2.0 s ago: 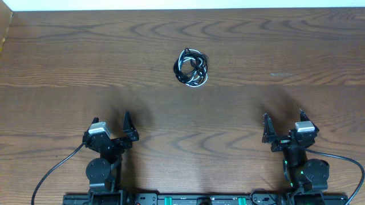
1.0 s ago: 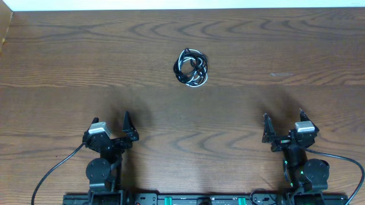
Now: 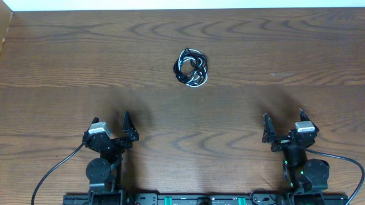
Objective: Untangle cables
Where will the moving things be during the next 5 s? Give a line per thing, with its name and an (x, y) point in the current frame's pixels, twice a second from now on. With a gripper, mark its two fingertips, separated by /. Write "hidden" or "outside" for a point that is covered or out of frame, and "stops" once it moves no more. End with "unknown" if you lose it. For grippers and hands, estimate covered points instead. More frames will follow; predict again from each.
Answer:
black cable: (190, 67) (190, 67) (190, 67) (190, 67) (190, 67) (190, 67) (191, 67) (192, 69) (194, 71) (198, 79) (199, 73)
white cable: (193, 68) (193, 68) (193, 68) (193, 68) (193, 68) (193, 68) (193, 68) (193, 69) (194, 72) (199, 77) (199, 73)
robot's left gripper: (99, 120)/(126, 114) (101, 120)/(129, 114) (108, 110)/(136, 108) (113, 86)/(143, 85) (145, 61)/(171, 62) (166, 65)/(187, 64) (169, 76)/(186, 70) (175, 81)/(185, 75) (177, 77)/(178, 77) (184, 74)/(184, 74) (203, 60)/(204, 60)
robot's right gripper: (267, 116)/(299, 112) (264, 116)/(295, 110) (258, 113)/(290, 101) (248, 95)/(274, 82) (242, 90)/(264, 79) (240, 91)/(261, 81) (240, 91)/(261, 81) (241, 91)/(261, 82) (241, 92)/(261, 82) (241, 92)/(261, 82) (240, 83)/(261, 76)

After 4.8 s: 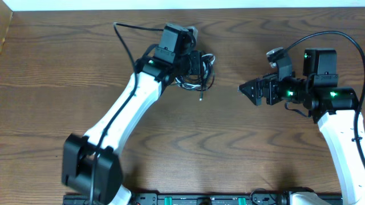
black cable: (196, 74) (203, 72) (203, 74) (201, 75) (211, 76) (227, 78) (237, 85) (238, 85) (238, 85) (235, 85) (225, 81)
white cable: (196, 73) (203, 71) (204, 73) (202, 74) (213, 77) (229, 83) (237, 88) (240, 87) (240, 87) (237, 87) (227, 85)
robot's left gripper: (200, 61)/(201, 61) (207, 61)/(208, 61) (200, 55)/(200, 55) (201, 56)/(202, 56) (201, 56)/(202, 56) (172, 32)/(173, 32) (154, 38)/(155, 38) (196, 60)/(203, 59) (224, 74)/(235, 74) (220, 79)/(229, 79) (215, 81)/(216, 81)
robot's right gripper: (240, 86)/(262, 79) (239, 82)/(260, 76) (230, 80)/(252, 74) (217, 74)/(236, 67) (206, 69)/(218, 68) (245, 74)/(258, 81) (239, 76)/(252, 80) (262, 72)/(278, 79) (261, 75)/(278, 82) stops

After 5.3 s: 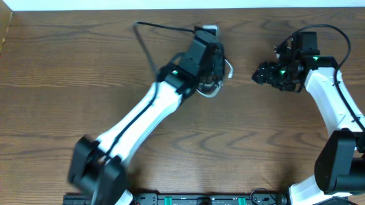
black cable: (211, 74) (213, 71) (213, 71) (221, 77) (237, 75) (255, 70) (235, 78) (223, 74) (220, 73) (219, 73) (217, 71)
white cable: (214, 80) (217, 83) (213, 81) (221, 86) (241, 83) (262, 79) (239, 85) (230, 80) (228, 78) (228, 78) (225, 76)
robot's left gripper: (217, 54)/(218, 54) (216, 50)/(217, 50) (218, 50)/(219, 50) (172, 17)/(173, 16) (157, 35)/(158, 34) (150, 35)/(151, 34) (145, 39)/(146, 39) (153, 43)/(154, 43) (198, 58)/(206, 57) (213, 69)/(223, 69) (216, 69)/(216, 69)
robot's right gripper: (252, 76)/(270, 81) (230, 70)/(244, 72) (210, 72)/(220, 73) (231, 79)/(234, 80) (234, 80)/(234, 80) (265, 58)/(265, 58) (223, 73)/(237, 70) (230, 61)/(245, 59) (244, 56)/(260, 58) (244, 58)/(259, 59) (235, 61)/(250, 61)

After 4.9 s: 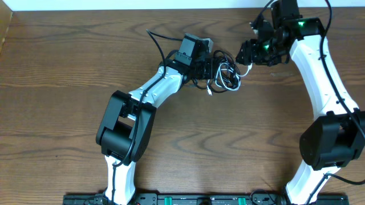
black cable: (220, 72) (209, 71) (206, 72) (203, 75) (201, 77) (209, 61) (208, 53) (204, 51) (199, 52) (196, 56) (196, 72)
white cable: (227, 76) (217, 76) (213, 79) (210, 81) (208, 81) (214, 72) (213, 65) (210, 65) (205, 68) (198, 73) (208, 83)
robot's left gripper: (216, 69)/(217, 69) (207, 64)/(207, 63) (208, 65)/(209, 64) (202, 70)/(203, 70) (193, 77)/(193, 76) (213, 55)/(213, 55) (208, 45)/(209, 44) (207, 44)/(208, 43) (205, 43)/(206, 43) (202, 44)/(203, 44) (181, 60)/(181, 59)
robot's right gripper: (236, 60)/(252, 61) (218, 70)/(229, 69) (209, 73)/(217, 72) (218, 68)/(218, 68) (243, 36)/(243, 36) (225, 51)/(230, 49) (217, 50)/(226, 50) (207, 48)/(216, 50) (202, 51)/(208, 53) (202, 62)/(202, 62) (207, 65)/(207, 65)

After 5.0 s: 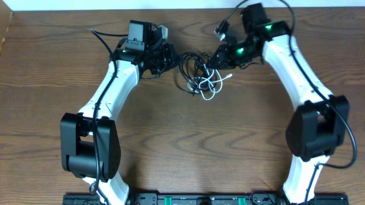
black cable: (196, 72) (189, 66) (181, 71) (200, 65) (195, 67) (194, 67) (192, 68) (192, 51) (172, 76) (179, 76) (171, 73)
white cable: (208, 83) (209, 59) (182, 77) (197, 76) (191, 80) (192, 83) (206, 77) (202, 52) (182, 77) (188, 79) (175, 75)
robot's left gripper: (181, 60)/(181, 59) (166, 71)/(167, 70) (152, 74)/(153, 74) (192, 52)/(193, 52) (193, 52)/(194, 52) (192, 52)/(192, 51) (169, 69)/(170, 68) (161, 72)/(161, 72) (138, 84)/(139, 84) (147, 81)/(147, 81) (159, 49)/(160, 49)
robot's right gripper: (207, 65)/(207, 65) (218, 39)/(218, 39) (264, 25)/(265, 25) (223, 46)/(232, 44) (196, 60)/(208, 62) (193, 68)/(200, 70) (201, 62)/(201, 62) (212, 39)/(212, 39) (251, 9)/(251, 9) (267, 13)/(267, 13) (238, 34)/(248, 35)

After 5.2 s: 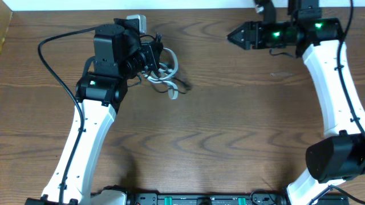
black cable: (163, 71) (172, 67) (178, 67) (192, 62) (187, 65) (176, 68) (181, 65) (188, 67) (199, 64) (209, 61) (218, 57)
white cable: (164, 72) (172, 70) (179, 72) (208, 71) (207, 68) (182, 73) (186, 74) (195, 76) (212, 68) (228, 58) (244, 47)
robot's left gripper: (160, 45)/(160, 45) (161, 40)/(162, 40) (162, 41)/(162, 41) (153, 45)/(154, 45) (127, 60)/(128, 60) (144, 52)/(145, 51) (167, 31)/(167, 31) (167, 38)/(168, 38) (136, 64)/(136, 63) (94, 73)/(95, 72) (83, 78)/(84, 77)
robot's right gripper: (227, 38)/(238, 38) (200, 52)/(213, 51) (182, 73)/(193, 75) (233, 68)/(233, 68) (298, 40)/(298, 40) (254, 41)/(262, 41) (202, 48)/(213, 44) (196, 66)/(196, 66) (239, 44)/(239, 44) (311, 20)/(311, 20) (334, 28)/(334, 28)

